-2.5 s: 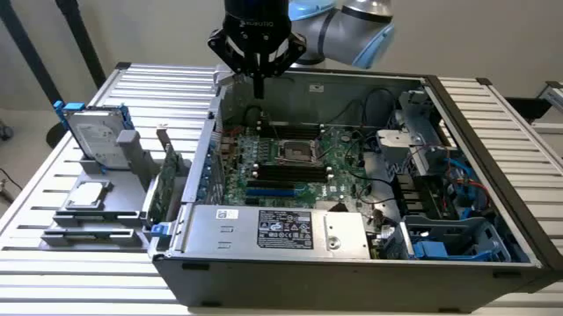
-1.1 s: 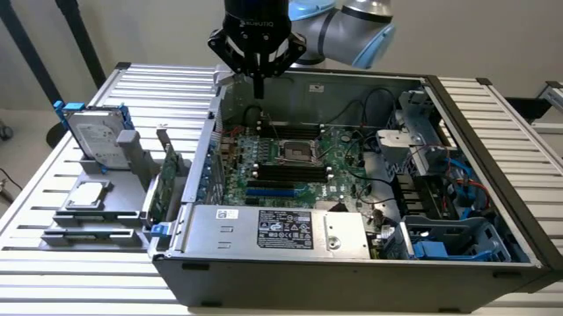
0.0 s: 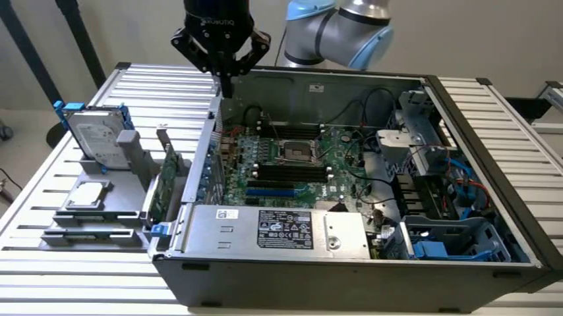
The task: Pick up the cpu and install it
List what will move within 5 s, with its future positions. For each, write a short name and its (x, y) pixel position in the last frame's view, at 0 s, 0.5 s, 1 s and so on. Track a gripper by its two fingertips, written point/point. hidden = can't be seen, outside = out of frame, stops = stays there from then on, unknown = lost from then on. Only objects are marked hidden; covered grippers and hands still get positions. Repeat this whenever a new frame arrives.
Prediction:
gripper: (231, 93)/(231, 93) (216, 93)/(216, 93) (201, 93)/(201, 93) (186, 93)/(185, 93) (170, 94)/(170, 94) (155, 95)/(154, 94) (139, 95)/(139, 95) (123, 97)/(123, 97) (108, 98)/(107, 98) (92, 100)/(92, 100) (76, 102)/(76, 102)

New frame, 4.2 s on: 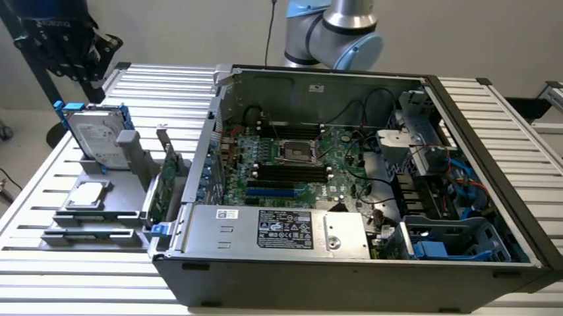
gripper: (101, 99)/(101, 99) (85, 101)/(85, 101) (70, 103)/(70, 103) (55, 105)/(55, 105) (48, 107)/(48, 106) (48, 106)/(48, 106) (48, 106)/(48, 106) (48, 106)/(48, 106) (52, 107)/(45, 106) (60, 109)/(38, 107) (68, 112)/(35, 111)

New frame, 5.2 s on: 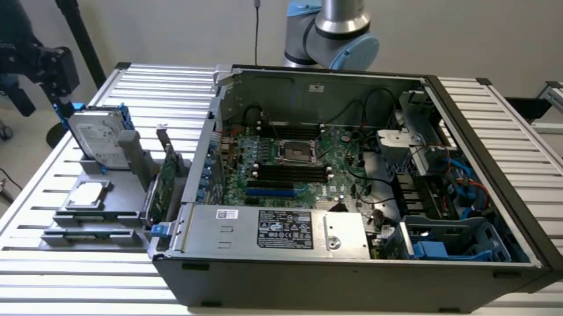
gripper: (71, 114)/(34, 113) (74, 118)/(36, 118) (77, 123)/(38, 124) (79, 127)/(41, 129) (81, 132)/(44, 134) (82, 138)/(46, 139) (84, 143)/(48, 144) (86, 148)/(50, 149) (87, 154)/(51, 155) (87, 160)/(52, 162) (90, 165)/(54, 167)

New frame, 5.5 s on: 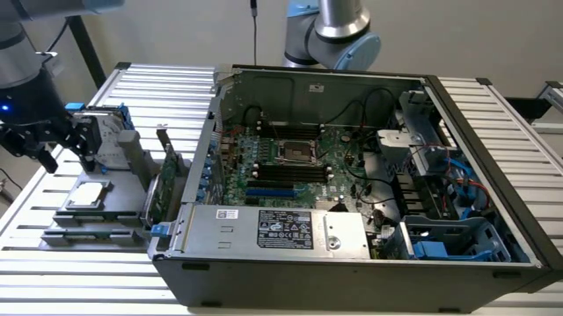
gripper: (91, 169)/(56, 171) (93, 173)/(58, 174) (94, 176)/(60, 177) (96, 178)/(61, 179) (98, 179)/(64, 180) (98, 180)/(65, 181) (99, 183)/(65, 185) (100, 186)/(67, 187) (101, 187)/(68, 189) (102, 190)/(70, 192) (103, 192)/(71, 193)

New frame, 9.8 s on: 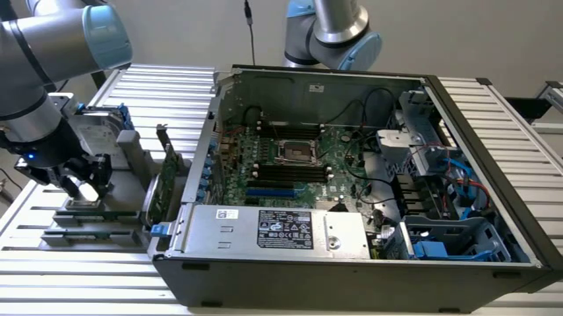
silver square CPU: (86, 194) (86, 193) (85, 191) (82, 187) (79, 182) (75, 177) (72, 172) (69, 165) (68, 156) (69, 147) (71, 137)
gripper: (102, 195)/(77, 195) (102, 194)/(77, 195) (101, 193)/(76, 194) (100, 190)/(74, 191) (97, 186)/(70, 186) (92, 178)/(64, 179) (89, 174)/(61, 174) (85, 166)/(57, 167) (86, 157)/(56, 157) (88, 147)/(58, 147) (92, 136)/(61, 135)

